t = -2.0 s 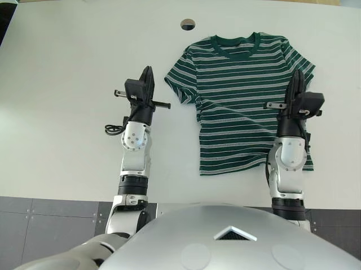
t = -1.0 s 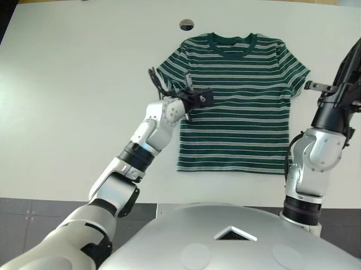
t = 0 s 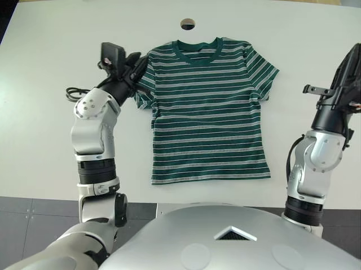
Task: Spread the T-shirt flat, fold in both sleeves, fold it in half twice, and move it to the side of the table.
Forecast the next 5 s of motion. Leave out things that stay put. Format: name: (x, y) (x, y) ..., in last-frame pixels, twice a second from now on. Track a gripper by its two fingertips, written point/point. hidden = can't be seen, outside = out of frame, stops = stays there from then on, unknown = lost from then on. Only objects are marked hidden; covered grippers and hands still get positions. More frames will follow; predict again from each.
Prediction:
left gripper: (140, 53)/(148, 57) (127, 80)/(130, 84) (137, 82)/(139, 85) (158, 75)/(160, 78) (183, 61)/(186, 64) (177, 39)/(186, 43) (162, 41)/(174, 47) (161, 52)/(173, 58) (162, 70)/(171, 78) (160, 111)/(163, 125) (159, 153)/(155, 172)
right gripper: (360, 43)/(358, 43) (356, 48)/(353, 48) (356, 48)/(353, 48) (337, 51)/(334, 50) (301, 56)/(298, 57) (282, 65)/(280, 67) (262, 65)/(261, 67) (232, 70)/(230, 73) (229, 91)/(228, 96) (243, 118)/(245, 129) (257, 145)/(263, 161)

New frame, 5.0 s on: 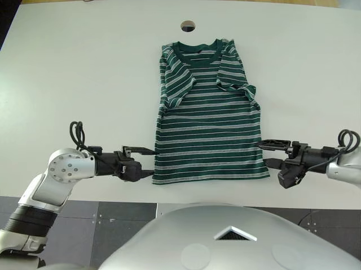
green striped T-shirt: (208, 115) (208, 115) (206, 117) (210, 131) (211, 106) (211, 95) (208, 88) (208, 88) (208, 88) (210, 99) (215, 128)
left gripper: (159, 153)/(155, 172) (165, 156)/(163, 170) (159, 167)/(158, 169) (163, 175)/(162, 177) (163, 115)/(163, 118) (156, 63)/(158, 66) (156, 42)/(162, 47) (159, 19)/(163, 22) (205, 105)/(206, 109) (188, 116)/(188, 119) (178, 120)/(178, 123)
right gripper: (257, 145)/(263, 161) (249, 156)/(251, 161) (249, 167)/(250, 169) (251, 181)/(252, 184) (265, 114)/(264, 119) (268, 77)/(265, 82) (260, 57)/(252, 66) (259, 46)/(251, 55) (243, 65)/(241, 69) (243, 95)/(243, 98) (247, 154)/(248, 158)

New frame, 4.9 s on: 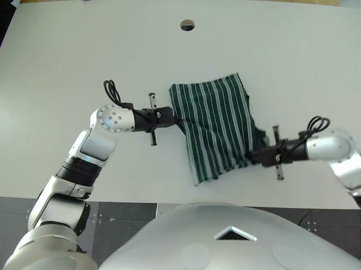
green striped T-shirt: (215, 128) (215, 130) (215, 133) (214, 135) (212, 135) (210, 134) (212, 115) (214, 102) (216, 96) stops
left gripper: (179, 118)/(179, 121) (177, 126)/(177, 133) (176, 134)/(175, 144) (175, 143)/(174, 156) (181, 155)/(176, 167) (180, 159)/(177, 163) (178, 116)/(177, 120) (178, 87)/(182, 95) (169, 64)/(178, 71) (158, 47)/(164, 51) (151, 38)/(156, 39)
right gripper: (246, 154)/(247, 157) (250, 152)/(253, 159) (254, 151)/(258, 161) (254, 151)/(260, 163) (239, 158)/(243, 164) (230, 157)/(234, 160) (240, 127)/(240, 132) (248, 94)/(243, 101) (256, 68)/(247, 75) (225, 77)/(219, 86) (206, 83)/(202, 93)

